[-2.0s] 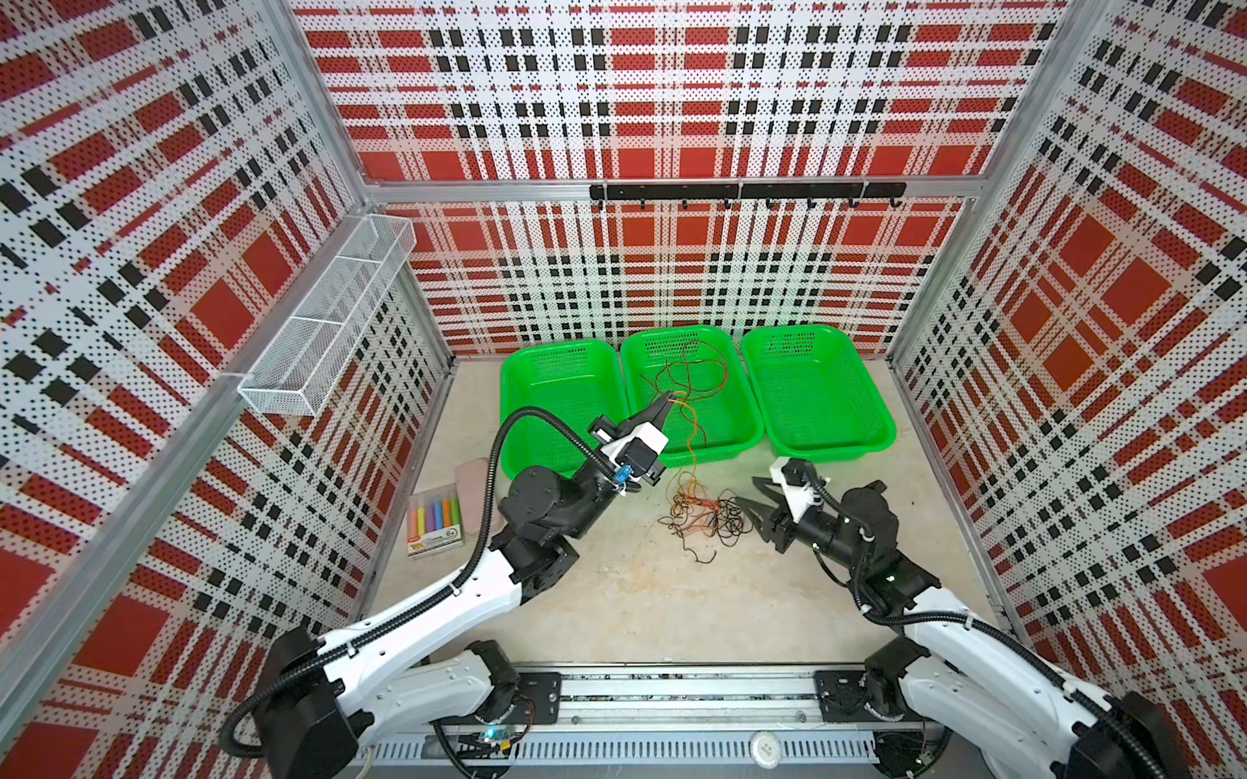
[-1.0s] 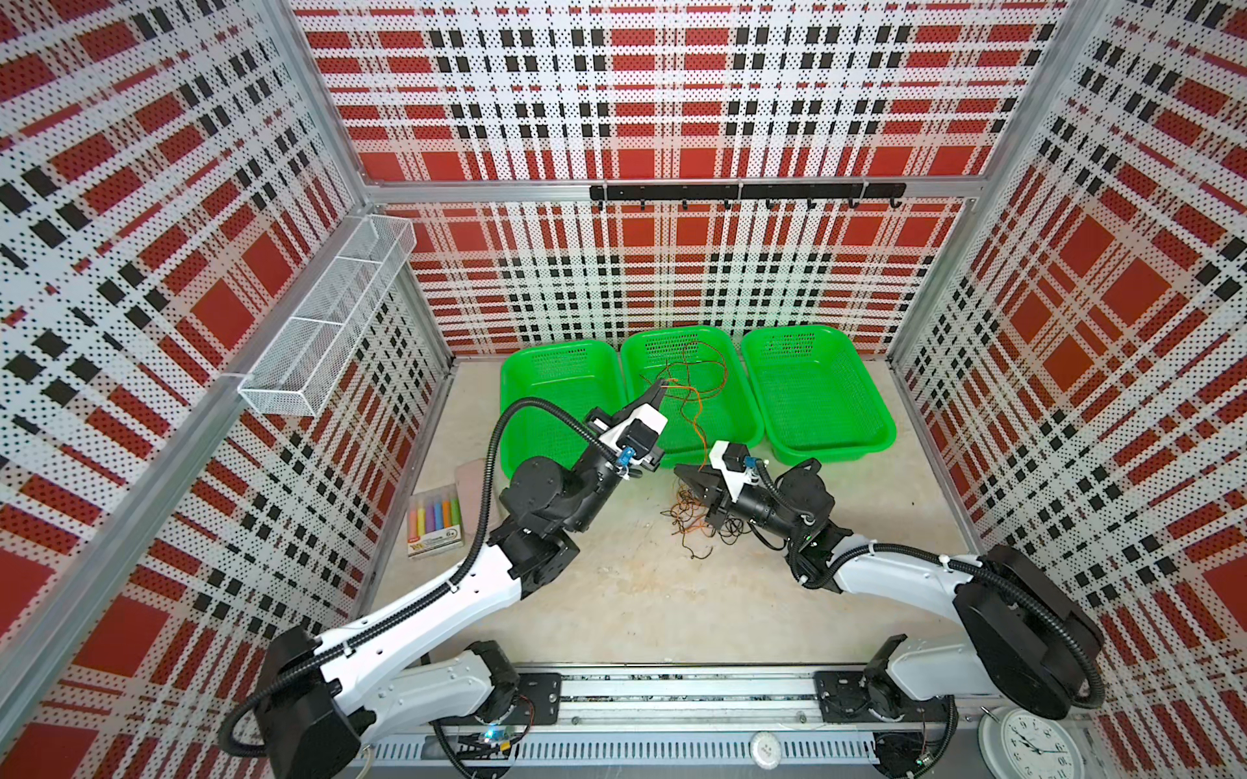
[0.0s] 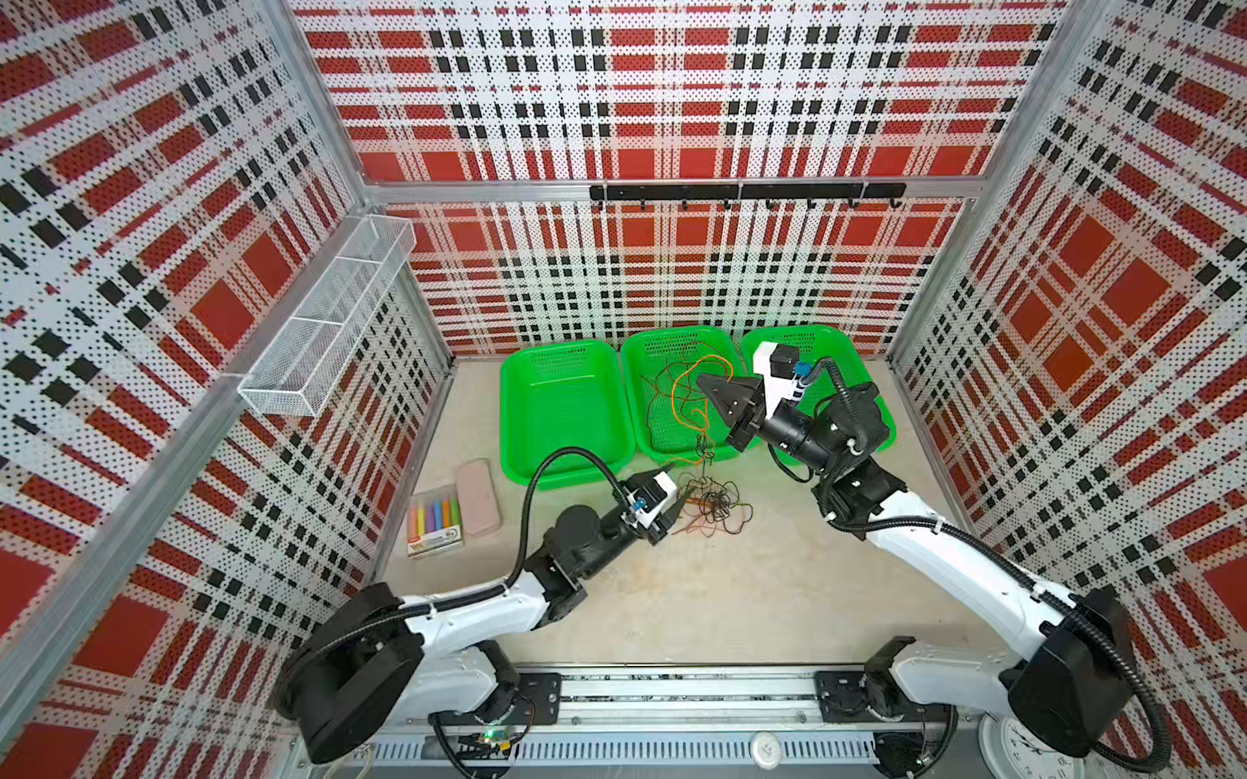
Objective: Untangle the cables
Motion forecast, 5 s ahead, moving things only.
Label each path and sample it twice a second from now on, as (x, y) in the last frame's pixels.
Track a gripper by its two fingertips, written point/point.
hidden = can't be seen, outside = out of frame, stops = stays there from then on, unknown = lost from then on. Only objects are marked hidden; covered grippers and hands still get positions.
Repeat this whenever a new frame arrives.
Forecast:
orange cable: (696, 417) (698, 420) (700, 423) (701, 424) (702, 427) (707, 425) (726, 412) (762, 406) (799, 395) (850, 359) (838, 352)
short black cable: (701, 510) (701, 510) (701, 508) (701, 508) (702, 508) (703, 506) (694, 500) (668, 488) (651, 482) (645, 490) (641, 498)
robot's left gripper: (674, 465)/(693, 487) (681, 471)/(703, 497) (683, 480)/(705, 506) (689, 480)/(705, 498) (694, 475)/(706, 491) (705, 492)/(707, 495) (686, 497)/(686, 498) (639, 479)/(640, 479) (638, 472)/(639, 472) (633, 480)/(633, 481) (644, 474)/(657, 483)
robot's right gripper: (698, 379)/(699, 377) (700, 385)/(701, 384) (702, 395)/(703, 394) (703, 398)/(704, 397) (700, 408)/(701, 406) (711, 398)/(712, 397) (748, 378)/(749, 377) (809, 355)/(811, 354) (872, 326)/(874, 325) (927, 286)/(930, 286) (860, 309)/(862, 308)

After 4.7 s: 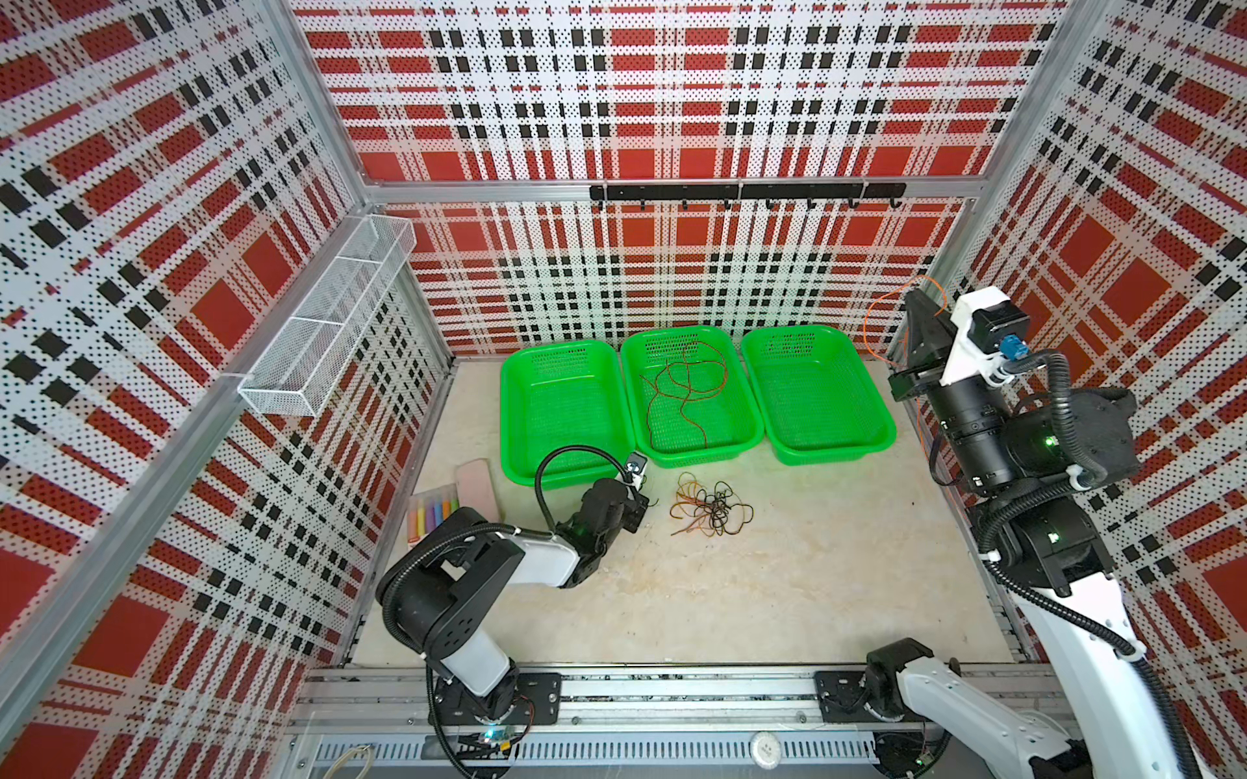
orange cable: (879, 335) (801, 368) (800, 387) (814, 366) (809, 391) (807, 402) stops
robot's left gripper: (635, 482)/(636, 482) (641, 461)/(664, 478) (634, 443)/(667, 464) (629, 443)/(662, 464) (629, 445)/(661, 465) (627, 450)/(659, 471) (628, 452)/(660, 473) (629, 456)/(662, 477) (633, 467)/(665, 487) (643, 475)/(673, 494) (643, 474)/(673, 491)
robot's right gripper: (909, 294)/(912, 293) (826, 320)/(828, 319) (789, 295)/(791, 294) (846, 205)/(849, 204) (820, 271)/(822, 270) (797, 296)/(799, 296) (845, 324)/(847, 324) (802, 352)/(827, 354) (793, 383)/(829, 382) (713, 463)/(737, 453) (704, 518)/(714, 514)

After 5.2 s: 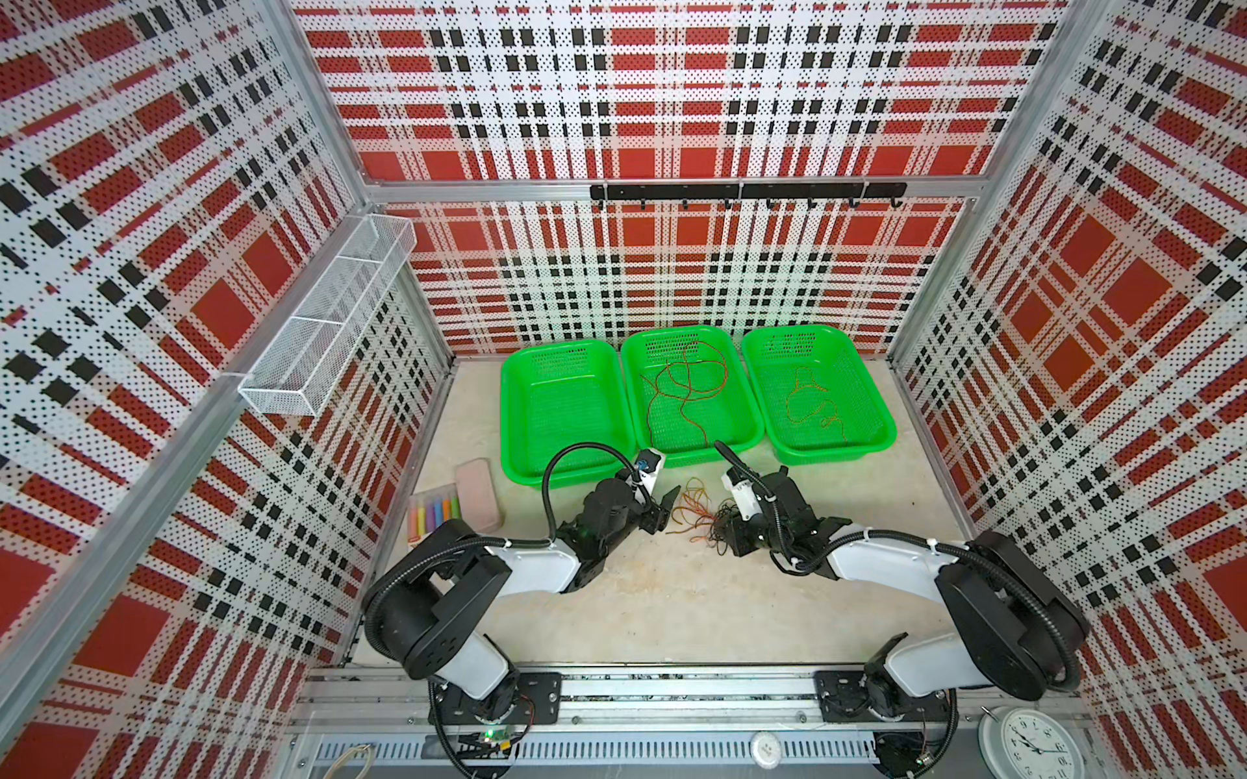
orange cable: (696, 499) (698, 499) (699, 499) (701, 500) (701, 491) (701, 465) (708, 443) (722, 427) (735, 419) (734, 428) (713, 436)
red cable: (696, 516) (694, 518) (693, 519) (692, 520) (694, 519) (703, 515) (707, 514) (709, 512) (706, 503) (690, 491) (684, 492)
long black cable: (727, 526) (729, 524) (728, 524) (727, 524) (726, 523) (723, 520) (723, 520) (722, 520) (717, 518) (701, 507) (696, 501)
robot's left gripper: (649, 471)/(678, 489) (652, 466)/(679, 481) (621, 461)/(650, 474) (622, 468)/(651, 482) (637, 474)/(665, 492) (651, 470)/(680, 492) (680, 458)/(710, 482) (720, 455)/(738, 470) (726, 444)/(727, 444) (718, 383)/(719, 384) (701, 362)/(702, 363)
robot's right gripper: (715, 528)/(723, 525) (705, 485)/(724, 475) (690, 496)/(705, 486) (695, 496)/(701, 491) (695, 461)/(696, 460) (701, 437)/(702, 436) (712, 407)/(714, 406) (726, 385)/(728, 384) (766, 367)/(768, 366) (778, 397)/(780, 396) (757, 458)/(777, 444)

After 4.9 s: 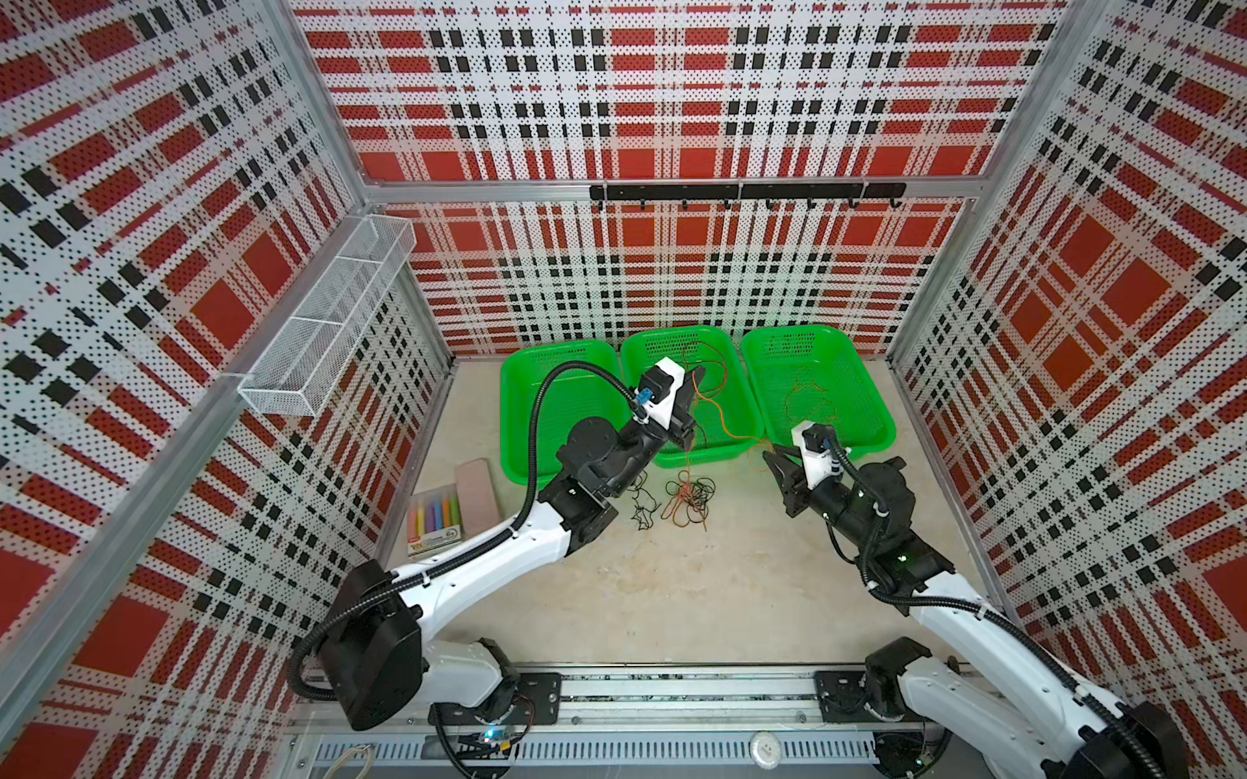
orange cable: (715, 436) (704, 436) (709, 432) (713, 436) (727, 444) (731, 456) (737, 448) (751, 429) (785, 385) (805, 370) (811, 374)
red cable: (684, 493) (686, 488) (696, 481) (703, 462) (698, 440) (696, 452) (692, 463) (689, 473) (691, 481) (700, 491) (703, 495)
robot's left gripper: (702, 369)/(703, 370) (711, 356)/(713, 357) (728, 361)/(730, 362) (700, 368)/(727, 390) (615, 401)/(657, 427) (680, 439)/(706, 475) (702, 442)/(710, 454) (693, 456)/(694, 457) (691, 474)/(691, 475) (699, 494)/(700, 495) (705, 499)/(705, 501)
robot's right gripper: (763, 454)/(772, 448) (716, 469)/(742, 437) (691, 439)/(702, 425) (702, 410)/(703, 409) (709, 380)/(710, 379) (703, 392)/(704, 391) (708, 394)/(709, 393) (736, 362)/(737, 361) (805, 281)/(807, 279) (837, 248)/(839, 247) (834, 273)/(836, 272)

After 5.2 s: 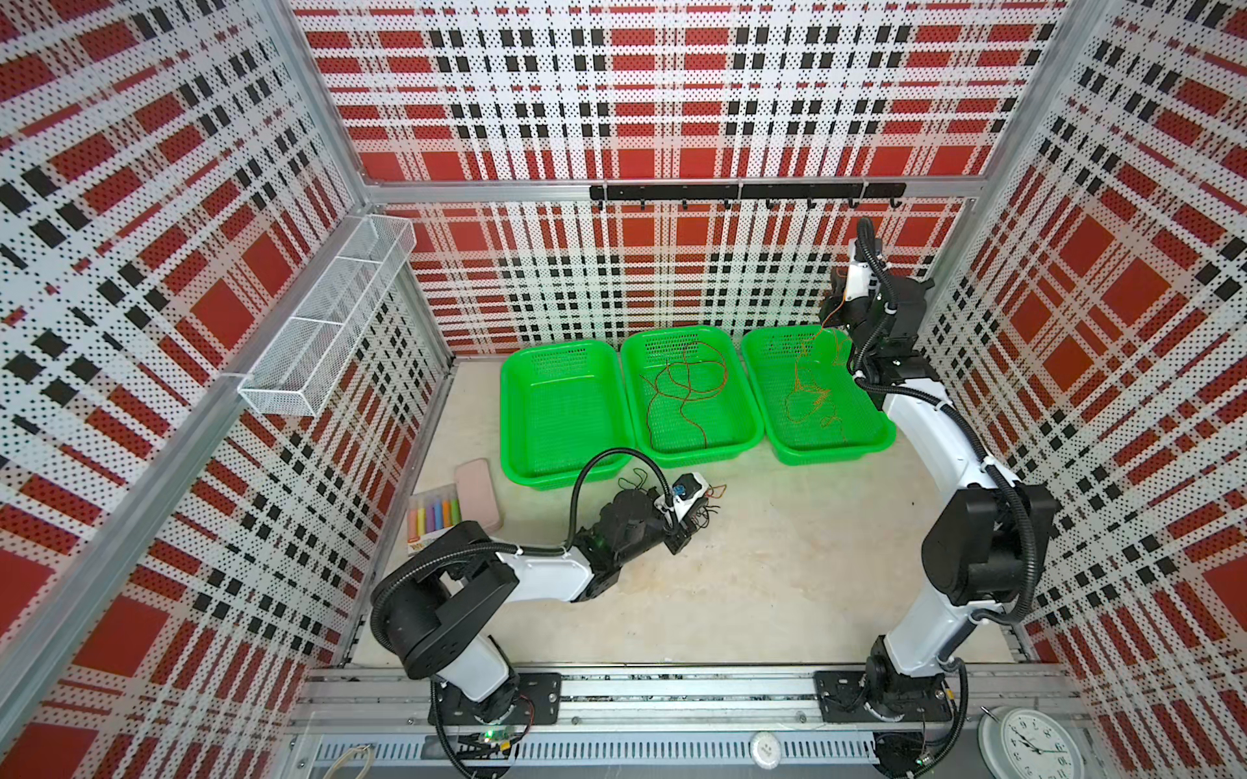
orange cable: (811, 380) (801, 395) (801, 399) (795, 406) stops
red cable: (703, 495) (707, 491) (709, 480) (709, 478) (709, 475) (707, 452) (709, 431) (716, 425) (718, 415) (714, 406) (717, 387)
robot's left gripper: (705, 500)/(706, 501) (707, 495)/(708, 496) (707, 483)/(708, 484) (706, 478)/(707, 479) (710, 478)/(711, 479) (701, 454)/(702, 455) (707, 431)/(708, 432) (715, 429)/(716, 430) (709, 422)/(715, 429) (665, 417)/(696, 444) (690, 397)/(698, 403)
robot's right gripper: (834, 273)/(836, 272) (817, 333)/(837, 333) (821, 338)/(868, 338) (826, 381)/(875, 378) (838, 429)/(885, 416) (800, 392)/(834, 378) (722, 455)/(737, 444) (710, 449)/(717, 438) (716, 440)/(717, 439) (724, 418)/(725, 417) (722, 428)/(723, 426)

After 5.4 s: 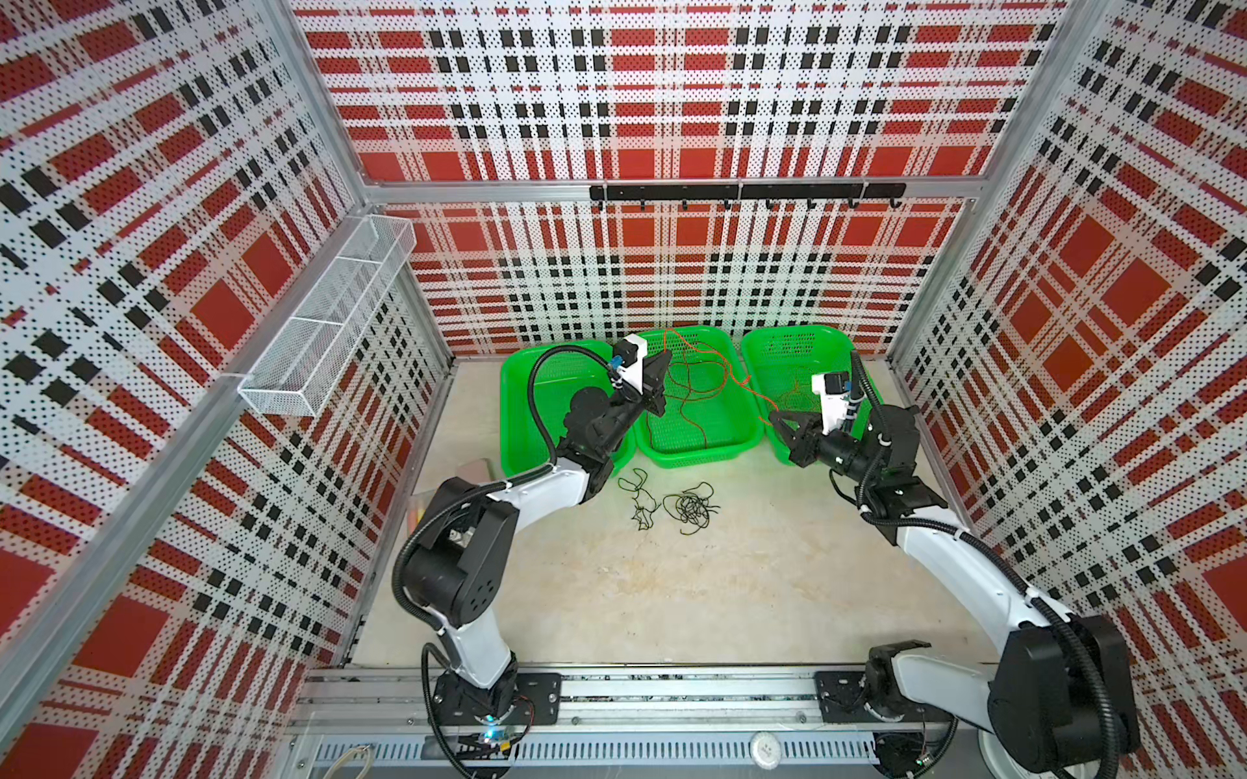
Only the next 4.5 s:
red cable: (721, 368) (721, 363) (706, 365) (695, 383) (688, 396) stops
short black cable: (641, 501) (641, 501) (641, 501) (641, 501) (641, 501) (641, 501) (641, 501) (643, 493) (651, 477) (661, 456)
robot's left gripper: (666, 351)/(668, 352) (648, 339)/(649, 340) (645, 347)/(665, 352) (619, 355)/(660, 366) (608, 373)/(655, 389) (630, 469)/(655, 473) (625, 483)/(644, 482) (641, 481)/(641, 481) (637, 421)/(638, 421) (670, 411)/(671, 411)
robot's right gripper: (770, 416)/(771, 415) (809, 418)/(810, 418) (759, 397)/(761, 397) (733, 392)/(734, 392) (721, 401)/(743, 400) (739, 398)/(767, 392) (725, 435)/(751, 428) (723, 435)/(748, 428) (688, 451)/(707, 432) (649, 453)/(657, 438)

